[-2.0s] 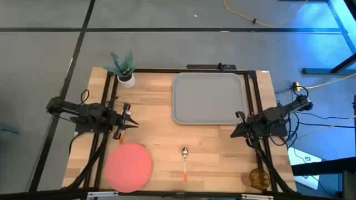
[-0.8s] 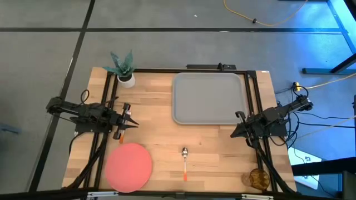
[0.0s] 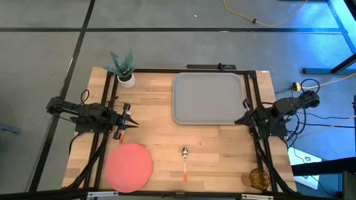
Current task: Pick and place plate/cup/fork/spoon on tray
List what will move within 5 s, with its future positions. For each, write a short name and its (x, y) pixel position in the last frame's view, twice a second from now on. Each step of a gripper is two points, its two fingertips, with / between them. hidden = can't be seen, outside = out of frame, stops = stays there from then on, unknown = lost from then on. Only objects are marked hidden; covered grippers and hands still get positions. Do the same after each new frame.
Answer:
robot's right gripper: (234, 123)/(234, 123) (230, 121)/(230, 121) (233, 121)/(233, 121) (238, 138)/(238, 138) (247, 148)/(246, 146) (254, 157)/(253, 155) (246, 161)/(245, 159) (253, 167)/(252, 165) (254, 167)/(254, 167) (250, 165)/(250, 163) (250, 165)/(250, 164)

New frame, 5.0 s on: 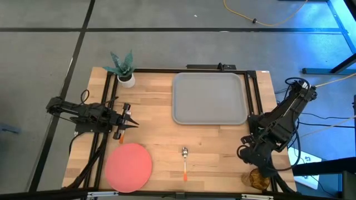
amber translucent cup: (256, 179) (256, 179) (256, 179) (256, 179) (256, 179) hidden (229, 126) (229, 110) (225, 90) (226, 83) (229, 82)
robot's right gripper: (250, 165)/(250, 164) (250, 166)/(248, 162) (257, 170)/(254, 167) (256, 172)/(253, 168) (252, 170)/(252, 169) (246, 160)/(246, 160) (234, 128)/(233, 127) (234, 100)/(234, 99) (230, 85)/(230, 85) (233, 78)/(233, 78) (234, 79)/(234, 78)

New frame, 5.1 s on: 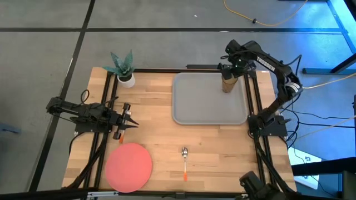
robot's left gripper: (139, 125)/(138, 127) (139, 125)/(138, 127) (139, 125)/(138, 127) (139, 125)/(138, 127) (139, 125)/(138, 127) (139, 125)/(138, 127) (139, 125)/(138, 127) (138, 124)/(137, 125) (135, 121)/(134, 122) (130, 130)/(130, 131) (131, 129)/(131, 130)
robot's right gripper: (236, 78)/(236, 77) (235, 77)/(236, 76) (235, 77)/(237, 76) (237, 75)/(239, 74) (230, 72)/(232, 71) (224, 86)/(224, 83) (234, 109)/(231, 107) (232, 119)/(230, 117) (223, 119)/(221, 116) stops

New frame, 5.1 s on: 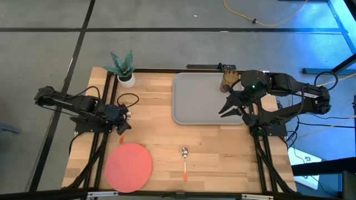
round red plate: (128, 167) (128, 167) (128, 167) (128, 167) (128, 167) (128, 167) (128, 167) (128, 167) (129, 168) (132, 167) (136, 165)
robot's left gripper: (132, 127)/(132, 128) (128, 128)/(129, 129) (127, 134)/(128, 135) (133, 139)/(133, 140) (132, 143)/(132, 145) (133, 143)/(133, 144) (133, 143)/(133, 144) (133, 143)/(133, 145) (133, 145)/(133, 147) (134, 146)/(134, 147) (137, 142)/(137, 142)

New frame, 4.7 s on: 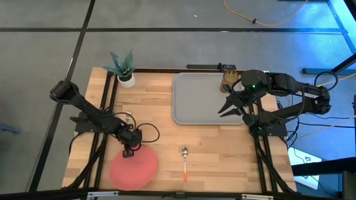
round red plate: (133, 167) (138, 162) (139, 161) (139, 161) (139, 161) (139, 162) (140, 160) stops
robot's left gripper: (135, 146)/(135, 146) (140, 137)/(140, 137) (141, 136)/(141, 137) (140, 136)/(140, 138) (140, 136)/(140, 138) (141, 139)/(141, 141) (140, 141)/(140, 142) (141, 136)/(141, 136) (140, 142)/(141, 142) (136, 156)/(136, 158) (135, 171)/(134, 172)

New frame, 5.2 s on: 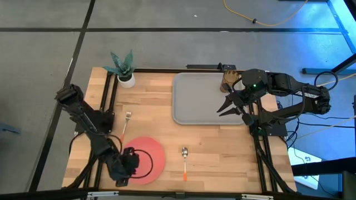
round red plate: (142, 160) (142, 160) (142, 160) (142, 160) (143, 159) (149, 157) (159, 154) stops
robot's left gripper: (136, 172)/(136, 174) (139, 171)/(139, 173) (137, 181)/(136, 182) (127, 186)/(127, 188) (126, 181)/(126, 183) (132, 169)/(132, 171) (137, 161)/(137, 162) (140, 162)/(140, 164) (139, 165)/(139, 167) stops
robot's right gripper: (219, 116)/(217, 113) (219, 116)/(217, 113) (218, 114)/(216, 111) (217, 114)/(216, 111) (217, 114)/(216, 111) (217, 114)/(216, 111) (217, 113)/(215, 109) (212, 115)/(211, 112) (202, 148)/(201, 145) (189, 166)/(187, 164) (182, 170)/(180, 168)

